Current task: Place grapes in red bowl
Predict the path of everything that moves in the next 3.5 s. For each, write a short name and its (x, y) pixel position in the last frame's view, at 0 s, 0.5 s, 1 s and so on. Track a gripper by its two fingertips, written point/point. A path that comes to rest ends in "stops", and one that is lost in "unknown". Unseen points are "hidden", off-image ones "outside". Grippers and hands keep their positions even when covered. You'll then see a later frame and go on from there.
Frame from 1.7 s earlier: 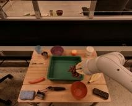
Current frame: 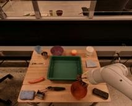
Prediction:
bunch of purple grapes: (82, 81) (83, 81) (85, 83) (84, 83) (82, 83) (81, 83) (81, 84) (81, 84)
red bowl: (79, 90) (80, 89) (81, 88) stops
robot's right gripper: (84, 78)/(83, 76) (84, 79)/(84, 77) (85, 80)/(85, 77) (85, 79)/(85, 78) (82, 79)/(81, 78) (81, 80)/(80, 78) (83, 85)/(78, 73) (84, 88)/(78, 70)

